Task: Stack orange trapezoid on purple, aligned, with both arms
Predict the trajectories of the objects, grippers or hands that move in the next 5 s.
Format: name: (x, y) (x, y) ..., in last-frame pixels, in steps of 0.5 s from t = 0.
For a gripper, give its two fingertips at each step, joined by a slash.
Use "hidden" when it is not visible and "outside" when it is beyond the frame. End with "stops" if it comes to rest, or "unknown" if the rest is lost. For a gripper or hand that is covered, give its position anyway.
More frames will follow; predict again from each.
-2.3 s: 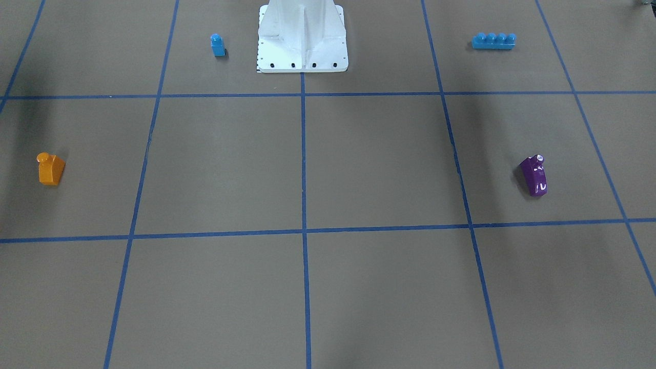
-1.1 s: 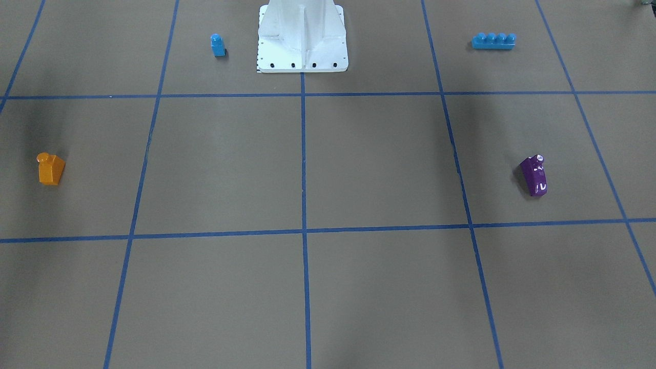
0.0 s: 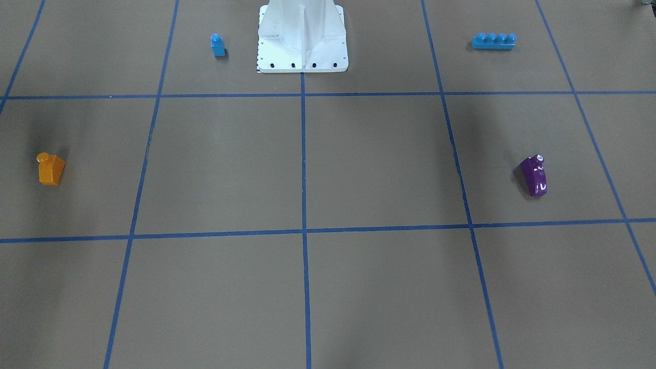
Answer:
purple trapezoid block: (534, 175) (534, 175) (534, 175) (534, 175) (534, 175) (519, 175) (497, 174) (474, 173) (406, 169) (334, 163) (322, 160)
robot's left gripper: outside (646, 172)/(608, 168) (569, 169)/(537, 168) (545, 164)/(514, 162) (541, 162)/(512, 161) (533, 163)/(516, 163) (530, 165)/(518, 165) (503, 163)/(489, 162) (400, 151)/(387, 150) (332, 150)/(319, 150) (317, 143)/(304, 143)
robot's right gripper: outside outside outside outside outside outside outside stops

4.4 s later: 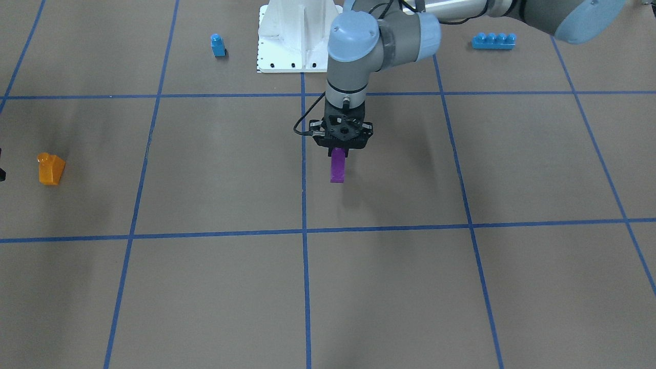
purple trapezoid block: (337, 164) (325, 161) (313, 158) (304, 156) stops
robot's left gripper: (344, 151)/(330, 150) (319, 145)/(306, 145) (314, 142)/(301, 141) (310, 147)/(297, 146) (310, 147)/(297, 146) (319, 142)/(285, 139) (357, 111)/(319, 104) (479, 113)/(438, 102) (556, 121)/(511, 108) stops
robot's right gripper: (4, 179)/outside (5, 178)/outside (5, 178)/outside (5, 178)/outside (5, 178)/outside (5, 178)/outside (5, 172)/outside (30, 167)/outside (48, 165)/(8, 169) (57, 167)/(18, 171) (63, 168)/(35, 171)

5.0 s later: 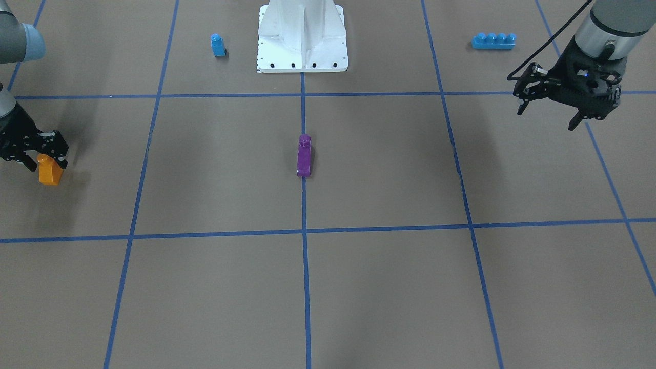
orange trapezoid block: (50, 169) (52, 170) (78, 182) (123, 178) (173, 171) (230, 155) (288, 138) (306, 137) stops
robot's left gripper: (560, 122)/(515, 108) (561, 122)/(516, 108) (604, 120)/(557, 113) outside/(641, 101) outside outside outside outside outside stops
robot's right gripper: (63, 168)/(35, 171) (59, 169)/(45, 171) (84, 180)/(70, 182) (138, 182)/(122, 183) (212, 158)/(197, 159) (276, 131)/(261, 132) (315, 132)/(301, 132) (314, 137)/(301, 137) stops

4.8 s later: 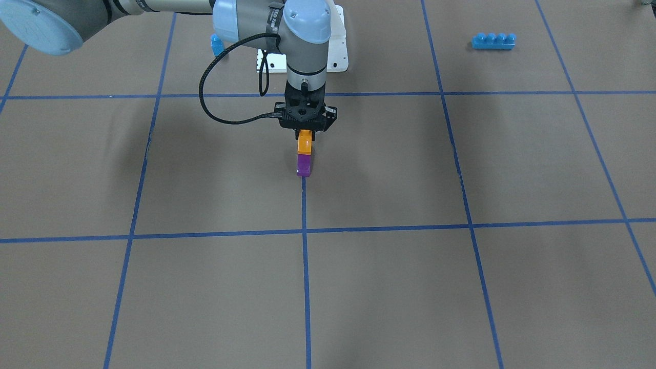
robot's right gripper: (312, 138)/(299, 137) (312, 138)/(299, 137) (311, 138)/(298, 137) (309, 138)/(296, 138) (308, 139)/(295, 138) (308, 139)/(295, 139) (309, 142)/(297, 143) (308, 144)/(295, 144) (319, 140)/(285, 142) (315, 145)/(279, 149) (240, 168)/(195, 177)

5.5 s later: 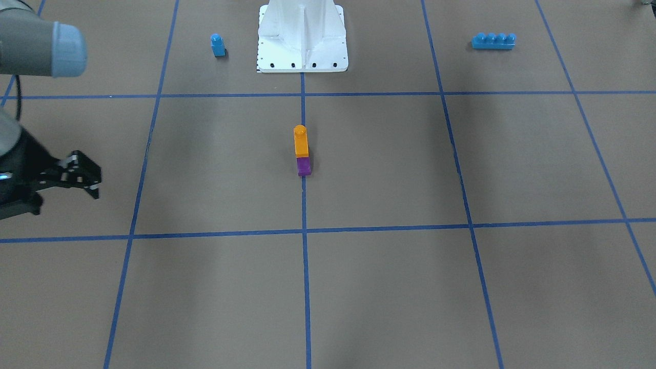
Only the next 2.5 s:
robot's right gripper: (97, 194)/(42, 209) outside outside outside outside outside

